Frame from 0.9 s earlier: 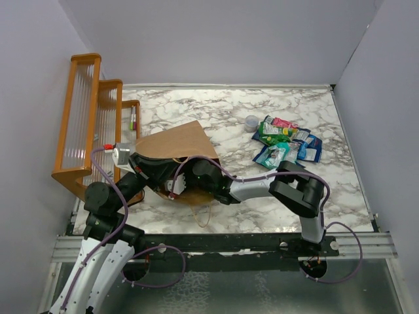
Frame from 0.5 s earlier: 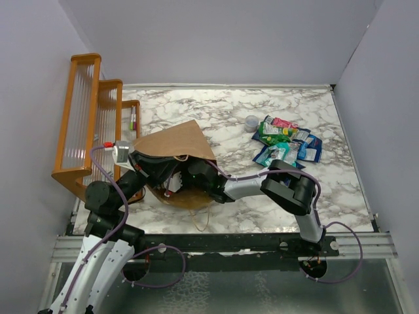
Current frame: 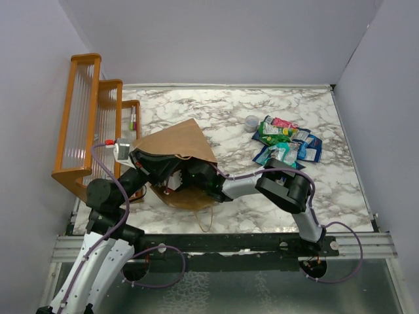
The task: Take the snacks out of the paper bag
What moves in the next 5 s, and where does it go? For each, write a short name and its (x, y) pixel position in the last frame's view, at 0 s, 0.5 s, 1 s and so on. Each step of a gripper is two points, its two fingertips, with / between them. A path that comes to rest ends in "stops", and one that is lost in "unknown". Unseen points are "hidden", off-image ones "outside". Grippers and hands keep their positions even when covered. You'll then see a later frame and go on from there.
brown paper bag: (176, 164) (175, 154) (175, 148) (179, 154) (185, 162) (185, 162) (179, 158) (176, 147) (175, 149) (185, 162) (192, 176)
robot's left gripper: (182, 155)/(182, 155) (184, 156)/(184, 156) (185, 156)/(185, 156) (177, 155)/(177, 155) (180, 151)/(180, 151) (189, 155)/(189, 155) (189, 158)/(189, 158) (189, 160)/(189, 160) (187, 159)/(187, 159) (179, 150)/(179, 150) (175, 140)/(175, 140)
robot's right gripper: (181, 167)/(180, 152) (175, 158)/(175, 144) (175, 147)/(175, 145) (182, 145)/(182, 145) (189, 162)/(189, 159) (183, 169)/(185, 157) (179, 165)/(181, 151) (173, 151)/(176, 140) (176, 145)/(176, 144) (183, 153)/(183, 153) (188, 172)/(188, 172)

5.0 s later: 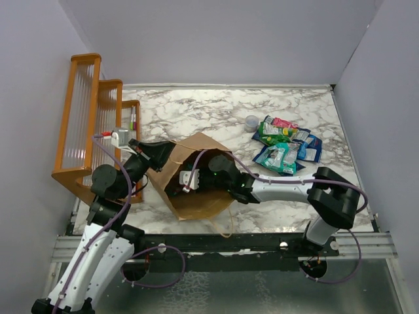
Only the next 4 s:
brown paper bag: (192, 177) (192, 174) (190, 171) (186, 163) (187, 157) (196, 154) (202, 152) (172, 153) (164, 154)
teal and red snack packet: (179, 188) (185, 186) (188, 174) (206, 139) (245, 90) hidden (241, 148) (236, 148) (236, 147)
robot's left gripper: (175, 140)/(175, 140) (176, 133)/(176, 133) (174, 134)/(174, 134) (171, 123)/(171, 123) (175, 100)/(175, 100) (175, 88)/(175, 88) (164, 113)/(164, 113) (135, 120)/(147, 115) (103, 115)/(129, 106)
robot's right gripper: (188, 172)/(188, 172) (193, 176)/(193, 176) (198, 166)/(198, 166) (226, 123)/(226, 123) (270, 86)/(270, 86) (257, 121)/(257, 121) (249, 135)/(249, 135) (238, 137)/(250, 134) (269, 102)/(293, 98)

